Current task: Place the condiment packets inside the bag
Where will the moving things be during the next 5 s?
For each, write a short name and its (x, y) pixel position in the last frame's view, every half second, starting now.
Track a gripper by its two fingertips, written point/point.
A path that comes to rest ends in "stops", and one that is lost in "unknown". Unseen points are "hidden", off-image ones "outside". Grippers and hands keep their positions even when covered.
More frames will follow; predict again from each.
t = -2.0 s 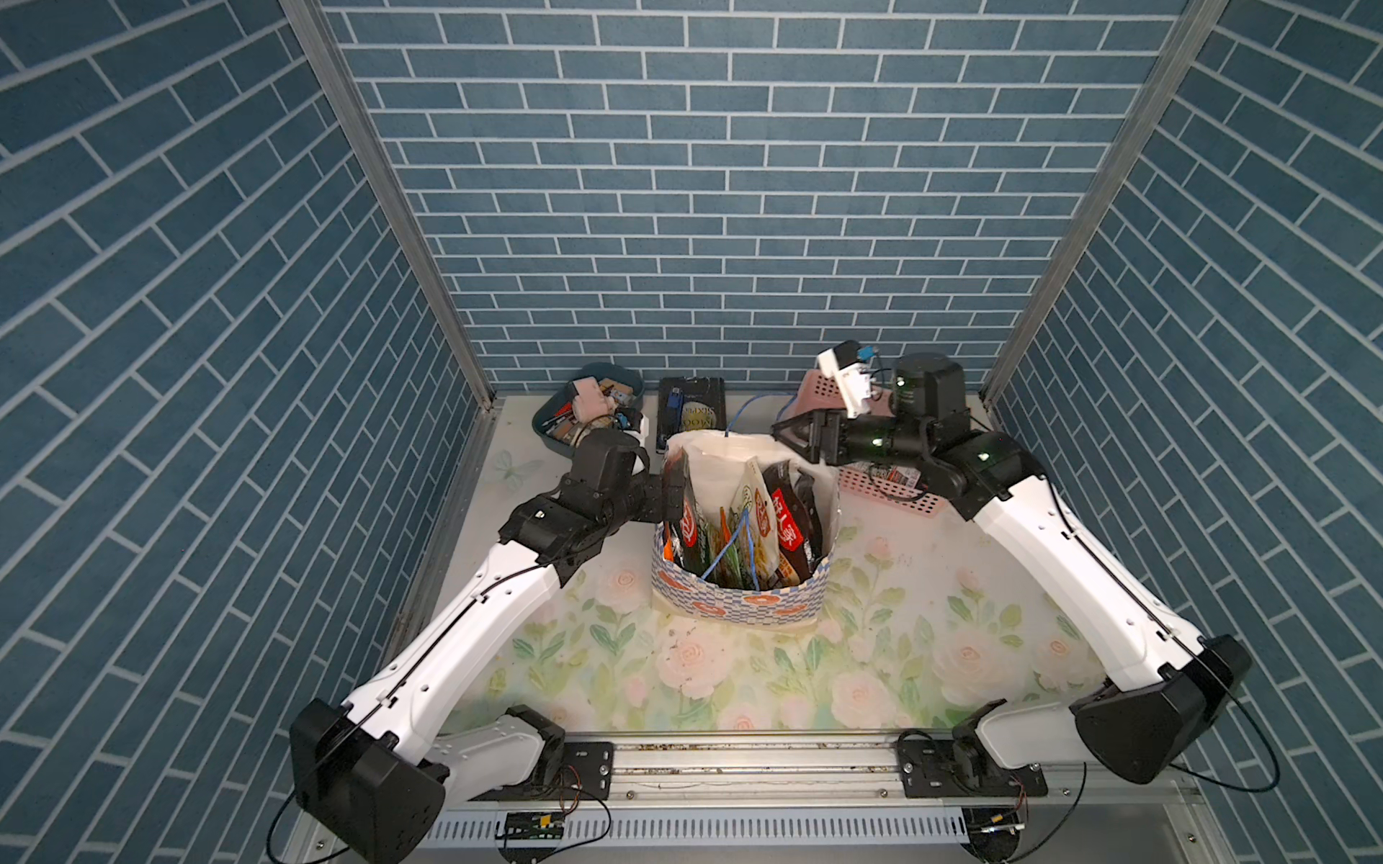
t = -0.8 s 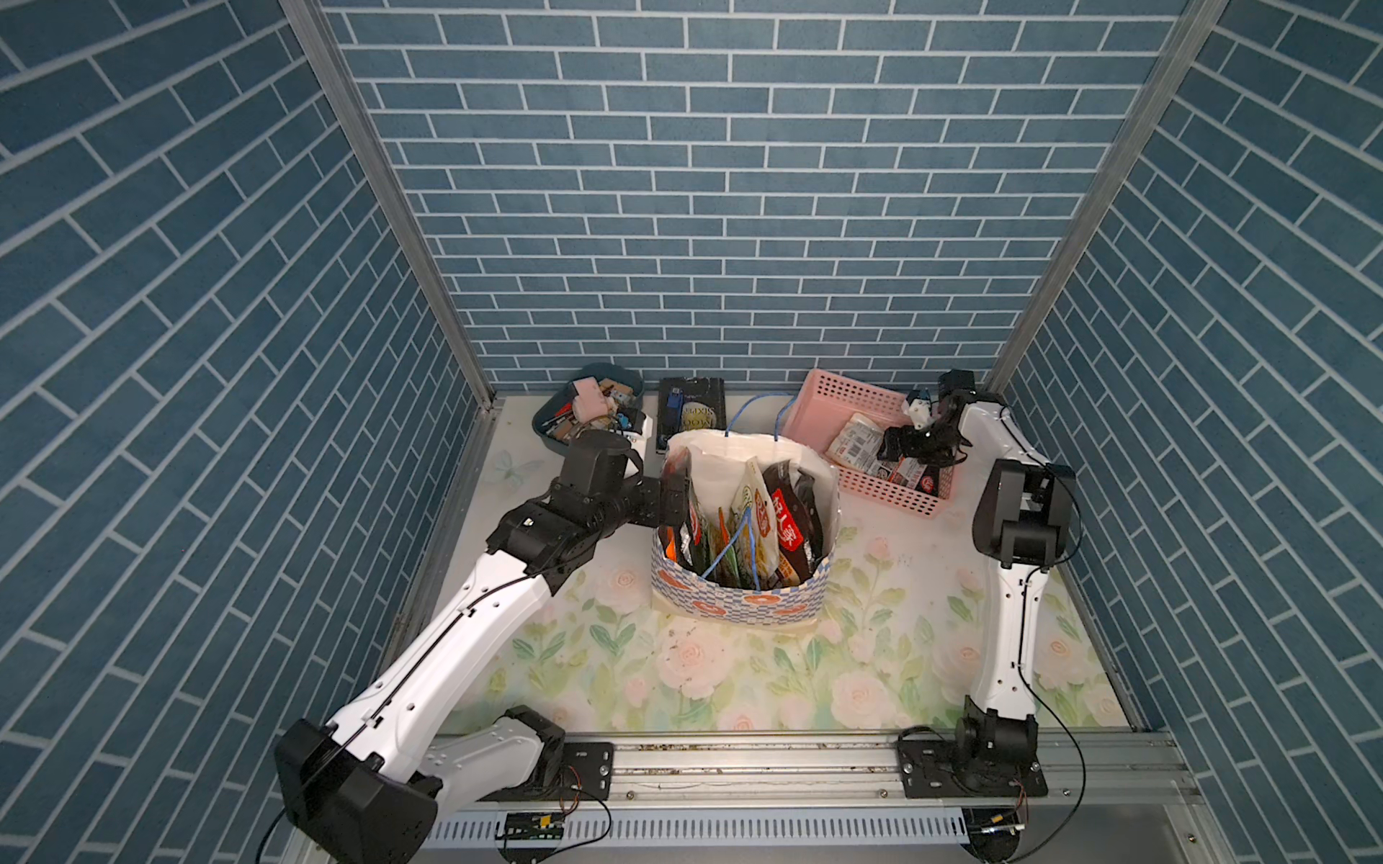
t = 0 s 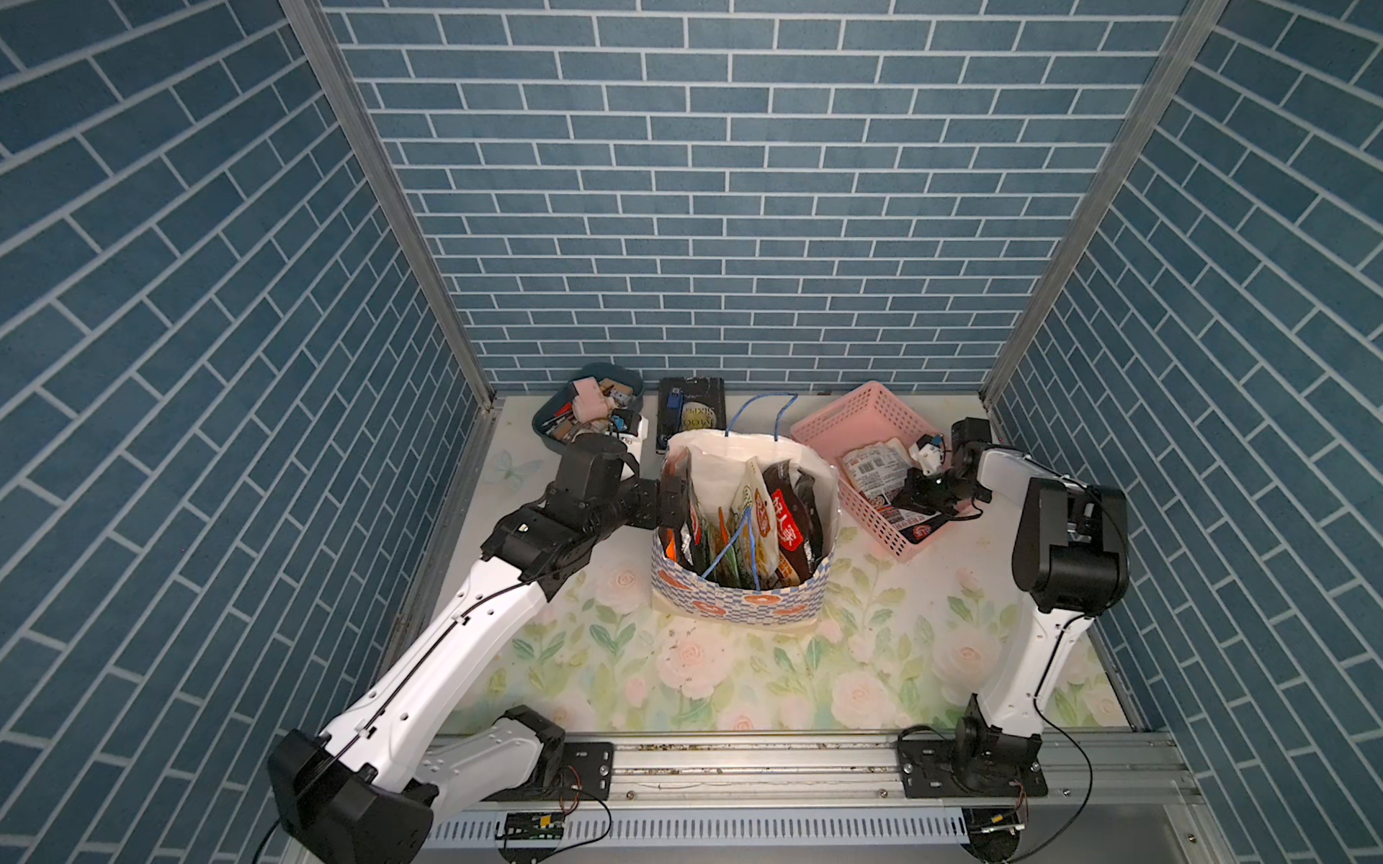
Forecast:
pink plastic basket: (890, 467) (892, 467) (892, 468) (887, 477) (890, 490) (890, 501) stops
printed condiment packet: (892, 488) (895, 490) (893, 491) (881, 499) (879, 513) (874, 521) (868, 522) (871, 515) (919, 451) (943, 407) (942, 411)
robot's left gripper: (625, 474)/(682, 484) (622, 465)/(680, 476) (620, 462)/(678, 474) (620, 462)/(679, 473) (621, 458)/(680, 470) (623, 455)/(681, 467) (626, 452)/(684, 465) (631, 447)/(688, 466) (749, 391)/(802, 451) (879, 420)/(914, 486) (891, 425)/(892, 426)
robot's right gripper: (893, 503)/(894, 504) (903, 460)/(934, 467) (891, 475)/(929, 479) (878, 478)/(895, 484) (881, 488)/(888, 495) (873, 494)/(884, 500) (868, 500)/(871, 502) (883, 490)/(884, 490) (941, 412)/(941, 412) (966, 376)/(966, 376) (965, 376)/(965, 376)

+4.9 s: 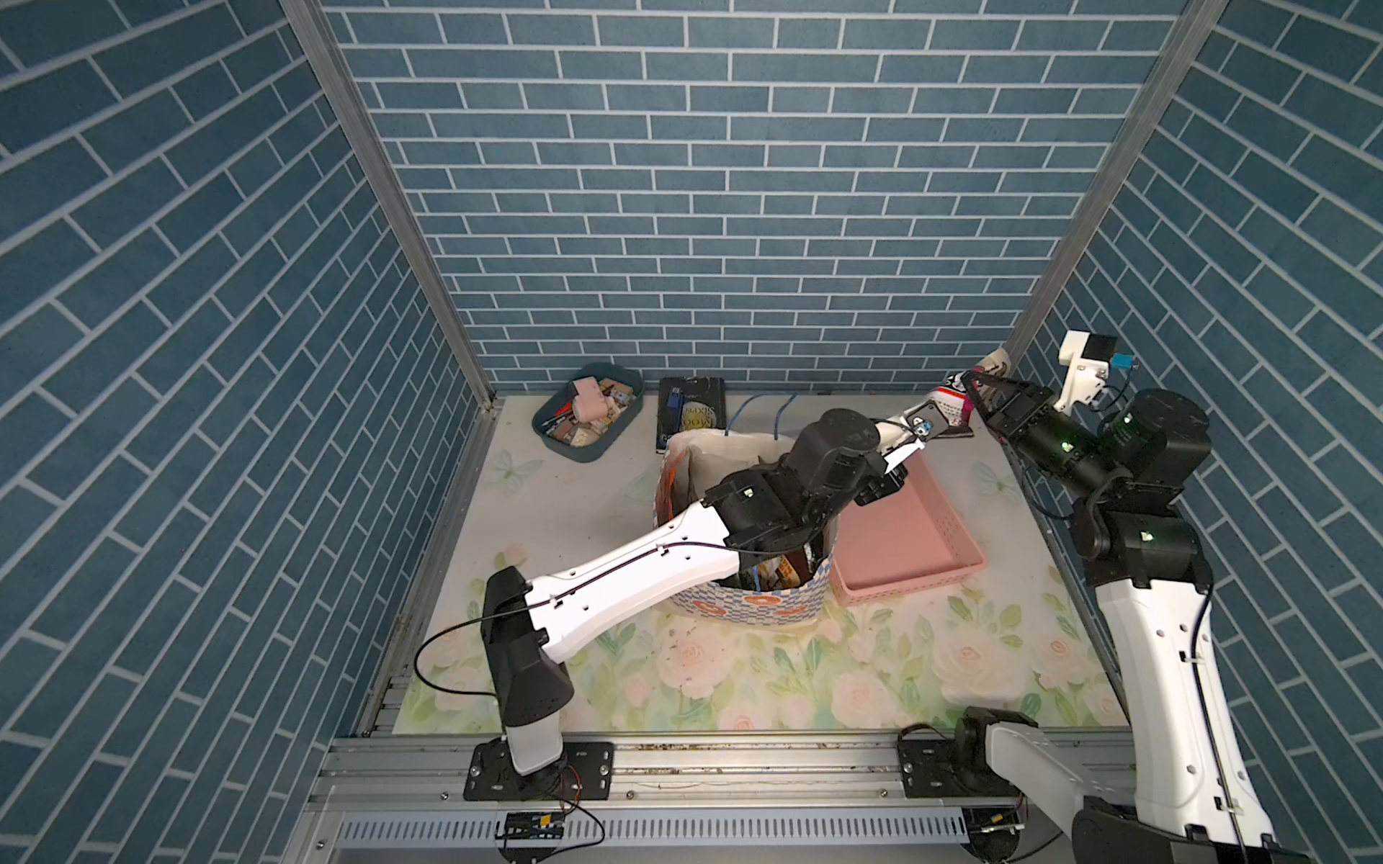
printed condiment packet: (951, 402) (886, 469) (842, 465) (812, 469) (804, 475) (819, 466) (841, 449) (847, 443) (828, 447) (787, 495) (786, 499)
robot's left gripper: (889, 423)/(891, 426) (840, 410)/(842, 412) (786, 407)/(787, 409) (783, 409)/(784, 411) (765, 401)/(780, 423) (657, 412)/(718, 420) (743, 474)/(772, 469) (752, 504)/(781, 500) (753, 507)/(754, 507) (729, 509)/(730, 509) (728, 509)/(730, 509)
robot's right gripper: (965, 375)/(966, 376) (955, 425)/(1000, 387) (909, 460)/(941, 398) (781, 486)/(799, 435) (793, 444)/(794, 443) (855, 418)/(856, 417) (868, 426)/(870, 425) (869, 428)/(871, 427) (851, 431)/(852, 430) (806, 466)/(807, 466) (796, 466)/(797, 466)

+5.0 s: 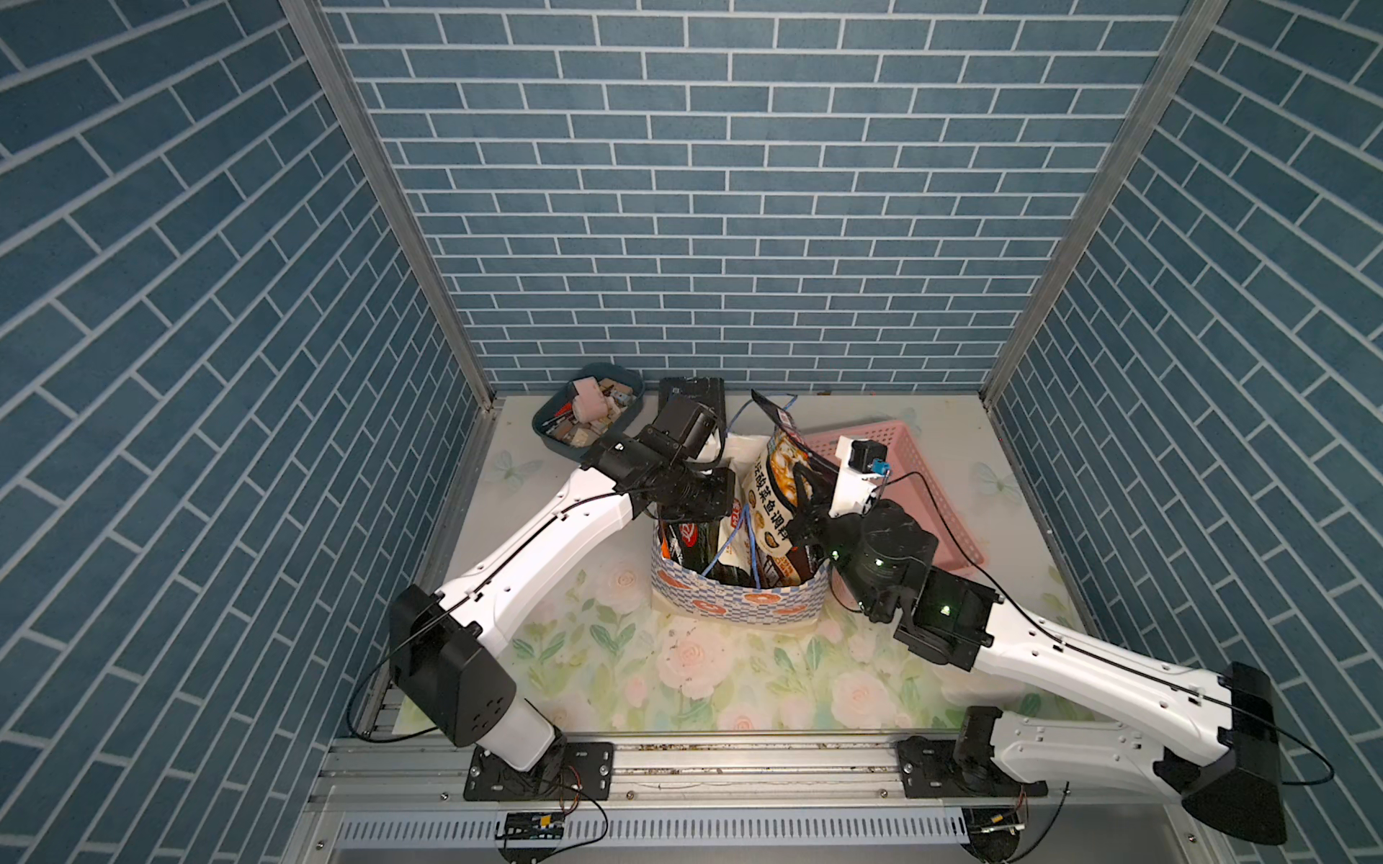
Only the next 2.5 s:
printed condiment packet: (787, 499) (782, 538) stops
robot's left gripper: (728, 509)/(730, 509) (729, 507)/(731, 507) (721, 485)/(761, 485) (509, 404)/(579, 392) (515, 534)/(570, 522) (519, 516)/(574, 505)
robot's right gripper: (796, 466)/(797, 466) (767, 469)/(801, 464) (830, 426)/(874, 422) (963, 402)/(1023, 414) (917, 517)/(968, 521) (903, 515)/(955, 513)

